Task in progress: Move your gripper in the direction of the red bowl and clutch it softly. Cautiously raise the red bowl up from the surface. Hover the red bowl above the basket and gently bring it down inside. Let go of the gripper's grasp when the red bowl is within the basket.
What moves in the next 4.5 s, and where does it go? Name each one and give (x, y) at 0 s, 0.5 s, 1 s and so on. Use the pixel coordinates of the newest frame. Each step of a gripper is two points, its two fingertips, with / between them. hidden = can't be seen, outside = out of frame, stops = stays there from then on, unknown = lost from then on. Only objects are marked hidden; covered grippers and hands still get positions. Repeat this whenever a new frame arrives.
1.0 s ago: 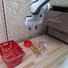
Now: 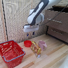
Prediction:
red bowl: (28, 44) (28, 44) (28, 44) (28, 44) (28, 43) (27, 41) (27, 37) (24, 32) (18, 34) (11, 38)
gripper: (34, 35)/(28, 36) (34, 39)/(29, 40) (34, 42)/(29, 43) (34, 44)/(31, 45) (32, 44)/(32, 44) (31, 41)/(31, 41) (31, 36)/(30, 36) (28, 31)/(28, 31) (23, 30)/(22, 30) (14, 34)/(14, 34)

